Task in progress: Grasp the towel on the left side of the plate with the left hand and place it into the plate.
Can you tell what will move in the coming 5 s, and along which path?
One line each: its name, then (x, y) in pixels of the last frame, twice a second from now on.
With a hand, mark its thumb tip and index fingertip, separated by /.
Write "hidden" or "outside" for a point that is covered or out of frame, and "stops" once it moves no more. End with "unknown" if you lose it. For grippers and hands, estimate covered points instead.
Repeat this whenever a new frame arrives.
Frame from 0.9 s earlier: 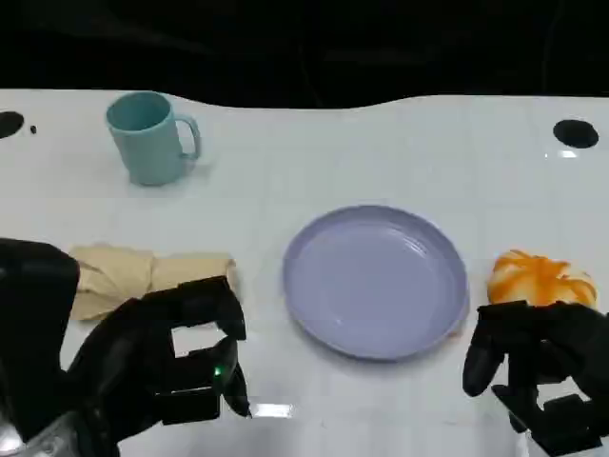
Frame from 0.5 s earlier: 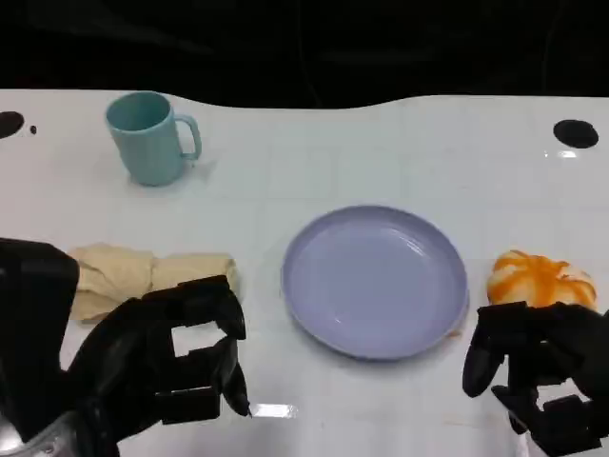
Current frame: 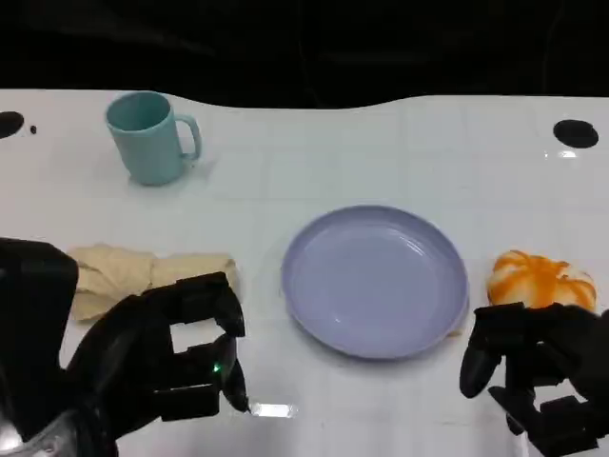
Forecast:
rolled beige towel: (150, 284) (150, 284) (150, 284) (150, 284) (150, 284) (147, 284) (155, 276) (204, 228) (324, 229) (335, 242) (345, 255)
left black robot hand: (230, 336)/(241, 334) (233, 329)/(246, 272) (224, 322)/(239, 238) (198, 316)/(214, 247) (171, 310)/(188, 255) (166, 308)/(184, 263) (171, 298)/(193, 250) (219, 253)/(240, 205) (337, 257)/(360, 207) (330, 264)/(364, 206) (324, 270)/(369, 205)
right black robot hand: (489, 387)/(468, 396) (478, 389)/(458, 398) (472, 390)/(452, 399) (471, 390)/(451, 398) (471, 389)/(450, 398) (473, 392)/(452, 401) stops

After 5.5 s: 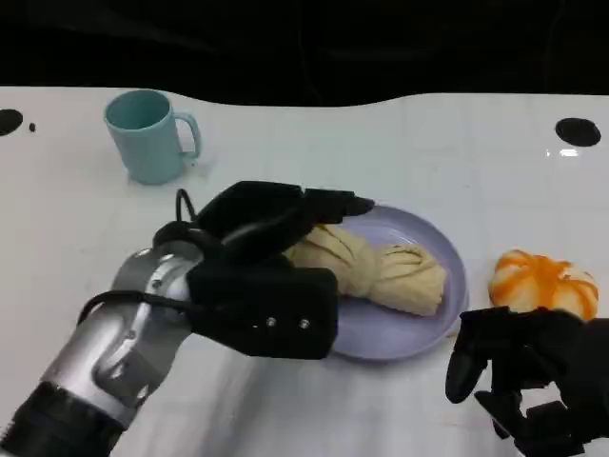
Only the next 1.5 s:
left black robot hand: (317, 277)/(374, 204) (284, 301)/(324, 255) (250, 325)/(275, 307) (224, 344)/(235, 348)

